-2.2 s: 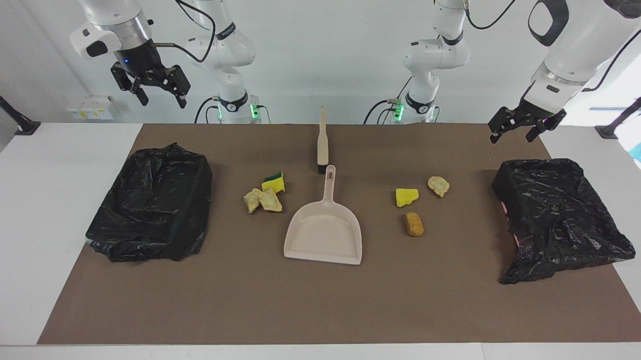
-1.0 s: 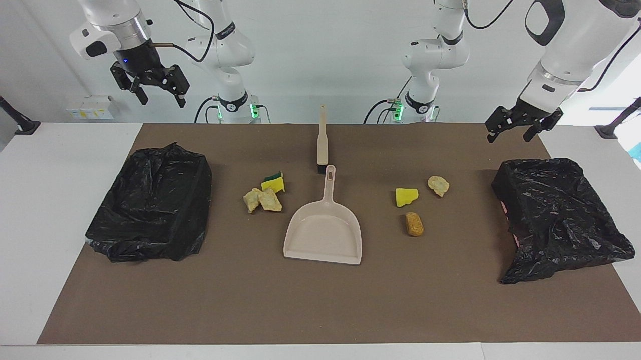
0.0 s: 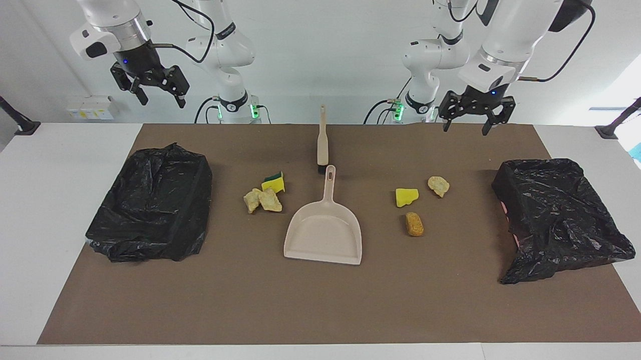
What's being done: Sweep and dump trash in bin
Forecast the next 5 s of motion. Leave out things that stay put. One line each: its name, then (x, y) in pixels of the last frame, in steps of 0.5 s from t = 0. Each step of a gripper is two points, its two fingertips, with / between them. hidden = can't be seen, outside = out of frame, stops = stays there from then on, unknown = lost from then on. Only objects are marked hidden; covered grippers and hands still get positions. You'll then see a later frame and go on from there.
beige hand brush: (322, 141) (322, 141) (322, 141) (322, 141) (322, 141) (322, 141) (322, 141) (323, 142) (329, 145) (353, 152) (396, 167)
robot's left gripper: (446, 129)/(482, 132) (388, 114)/(422, 118) (345, 102)/(374, 106) (325, 103)/(350, 108) (315, 117)/(337, 122) (312, 120)/(334, 124) (315, 124)/(329, 126) (320, 126)/(329, 127) (328, 128)/(334, 128) (348, 132)/(354, 132) (384, 149)/(390, 146)
robot's right gripper: (147, 103)/(181, 106) (146, 103)/(180, 106) (145, 103)/(180, 106) (145, 102)/(180, 105) (145, 102)/(180, 105) (144, 101)/(178, 104) (142, 101)/(177, 104) (142, 101)/(177, 104) (143, 101)/(177, 104) (145, 101)/(180, 104) (209, 137)/(242, 140)

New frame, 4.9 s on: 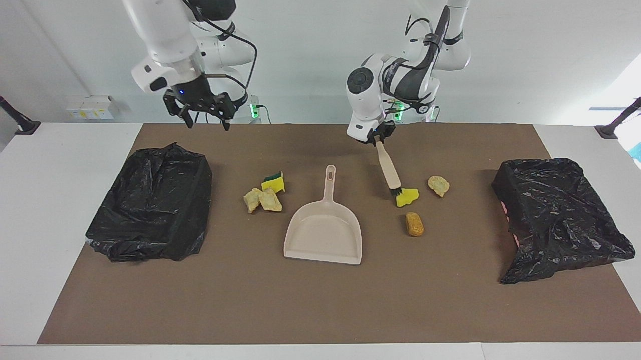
beige hand brush: (386, 165) (441, 176) (460, 187) (436, 193) (426, 194) (447, 177) (453, 172) (437, 181) (426, 190) (436, 194) (430, 196)
beige dustpan: (324, 226) (324, 226) (324, 226) (324, 226) (325, 224) (327, 213) (331, 204) (339, 199) (348, 193) (350, 191) (351, 188)
yellow sponge piece: (406, 197) (406, 197) (406, 197) (404, 198) (401, 199) (400, 201) (401, 201) (401, 201) (398, 202) (394, 203) (392, 203)
tan bread chunk: (439, 186) (439, 186) (445, 182) (439, 182) (436, 182) (435, 182) (434, 183) (424, 187) (409, 193) (405, 196) (402, 195)
robot's left gripper: (374, 145)/(381, 143) (421, 158)/(427, 154) (440, 167)/(446, 163) (419, 171)/(426, 169) (409, 174)/(416, 173) (437, 149)/(444, 147) (444, 148)/(451, 146) (422, 162)/(429, 161) (410, 169)/(417, 169) (432, 174)/(439, 174) (427, 177)/(434, 178)
robot's right gripper: (191, 125)/(225, 128) (265, 175)/(295, 180) (307, 186)/(334, 190) (315, 188)/(340, 191) (326, 185)/(335, 186) (315, 177)/(324, 175) (294, 177)/(300, 170) (300, 183)/(304, 176) (307, 180)/(310, 173) (310, 178)/(313, 171) (310, 176)/(313, 169)

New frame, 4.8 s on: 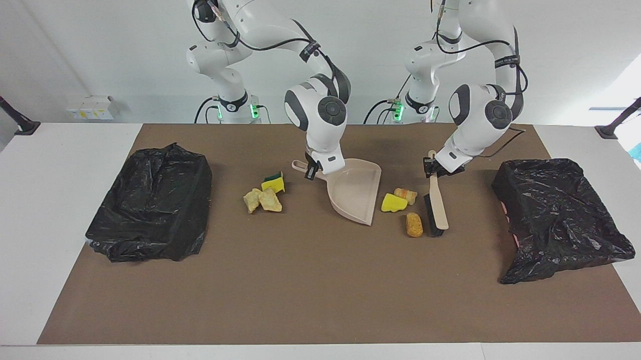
beige hand brush: (437, 197) (418, 194) (388, 182) (369, 169) (395, 179) (397, 192) (380, 182) (389, 190) (398, 192) (374, 177) (357, 162)
beige dustpan: (351, 188) (351, 188) (351, 188) (351, 188) (351, 188) (351, 188) (351, 188) (347, 188) (329, 188) (277, 174) (201, 170)
yellow sponge piece: (394, 203) (389, 202) (359, 197) (339, 194) (339, 194) (339, 194) (337, 185) (335, 186) (315, 182) (263, 165) (189, 161)
tan bread chunk: (405, 196) (398, 194) (366, 186) (345, 181) (345, 180) (346, 180) (351, 179) (350, 178) (336, 178) (289, 164) (217, 159)
brown bread roll: (414, 225) (400, 221) (384, 217) (377, 216) (377, 216) (369, 214) (345, 199) (342, 201) (318, 200) (260, 185) (184, 181)
robot's left gripper: (428, 177)/(435, 178) (417, 174)/(424, 176) (389, 158)/(396, 160) (368, 145)/(375, 148) (397, 155)/(404, 157) (407, 174)/(414, 177) (393, 165)/(398, 170) (396, 168)/(402, 170) (395, 169)/(402, 169) (371, 157)/(378, 157) (351, 141)/(358, 141)
robot's right gripper: (310, 177)/(313, 169) (311, 176)/(314, 169) (310, 176)/(313, 169) (310, 176)/(313, 169) (310, 176)/(313, 169) (310, 176)/(313, 169) (310, 176)/(314, 169) (311, 176)/(314, 169) (285, 167)/(291, 160) (233, 145)/(241, 139) (154, 140)/(163, 134)

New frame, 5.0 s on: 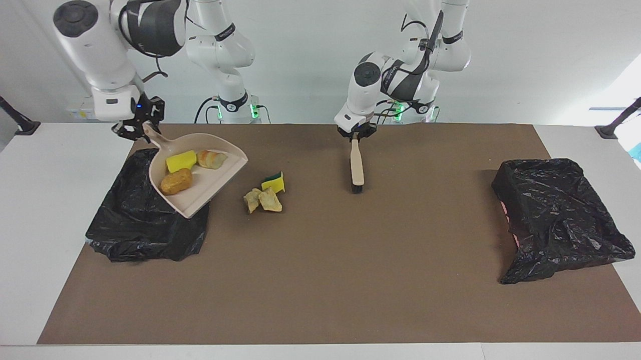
beige dustpan: (193, 170) (131, 166) (128, 172) (127, 174) (122, 173) (118, 172) (118, 169) (120, 161) stops
yellow sponge piece: (181, 161) (117, 159) (117, 167) (127, 172) (133, 174) (137, 174) (140, 172) (143, 167) (143, 165) (143, 165) (155, 177)
tan bread chunk: (210, 159) (147, 157) (144, 161) (156, 165) (181, 168) stops
brown bread roll: (176, 181) (115, 177) (125, 184) (153, 189) (175, 197) stops
robot's left gripper: (350, 141)/(357, 141) (346, 143)/(353, 142) (350, 153)/(373, 150) (377, 181)/(403, 179) (422, 186)/(450, 187) (471, 168)/(502, 171) (473, 167)/(504, 170) (477, 166)/(509, 168) (480, 155)/(514, 157) (480, 139)/(514, 140) (481, 137)/(514, 139)
robot's right gripper: (145, 141)/(154, 134) (81, 139)/(90, 132) (70, 146)/(78, 138) (72, 151)/(78, 142) (69, 151)/(73, 142) (66, 150)/(70, 141) (71, 146)/(74, 137) (76, 136)/(79, 126) (71, 133)/(76, 125) (76, 130)/(81, 122) (70, 131)/(74, 122)

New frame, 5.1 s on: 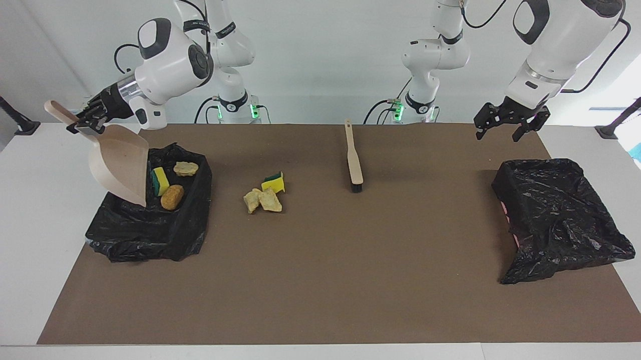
beige dustpan: (114, 159) (126, 153) (166, 154) (218, 162) (266, 183) (311, 215) (344, 245) (353, 254) stops
robot's right gripper: (71, 130)/(75, 121) (81, 120)/(86, 112) (127, 110)/(137, 106) (199, 120)/(211, 118) (248, 126)/(259, 125) (299, 168)/(310, 167) (343, 205)/(353, 205) (348, 212)/(358, 212) (345, 211)/(365, 210) (339, 170)/(370, 168) (341, 134)/(368, 130)

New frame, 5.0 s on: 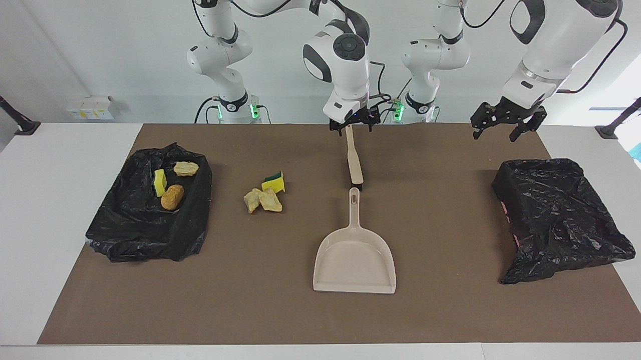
beige hand brush: (354, 158) (354, 158) (354, 158) (353, 158) (329, 154) (280, 155) (249, 176) (248, 181) (252, 179) (240, 172) (231, 166)
beige dustpan: (355, 254) (355, 254) (355, 254) (355, 254) (355, 254) (355, 254) (347, 255) (348, 253) (359, 238) (366, 215) (369, 205)
yellow and green sponge: (273, 183) (273, 183) (273, 183) (273, 183) (273, 183) (273, 183) (273, 183) (277, 181) (286, 180) (292, 180) (292, 180)
pale yellow food scrap: (252, 200) (252, 200) (252, 200) (252, 200) (252, 200) (252, 200) (252, 200) (259, 196) (270, 193) (275, 194) (275, 194)
pale yellow food scrap: (270, 201) (270, 201) (270, 201) (270, 201) (270, 201) (270, 201) (270, 201) (273, 200) (281, 200) (289, 202) (289, 202)
robot's left gripper: (478, 137)/(512, 139) (460, 140)/(495, 144) (422, 165)/(456, 170) (388, 189)/(420, 193) (352, 206)/(381, 211) (341, 206)/(369, 212) (345, 207)/(364, 211) (353, 209)/(362, 211) (379, 193)/(388, 197) (402, 178)/(409, 186) (406, 179)/(410, 187)
robot's right gripper: (342, 135)/(369, 131) (338, 138)/(362, 134) (340, 135)/(360, 131) (346, 138)/(352, 137) (325, 127)/(332, 127) (277, 126)/(285, 126) (234, 149)/(242, 149) (237, 154)/(244, 154) (255, 151)/(262, 150) (230, 142)/(237, 142) (239, 138)/(246, 139)

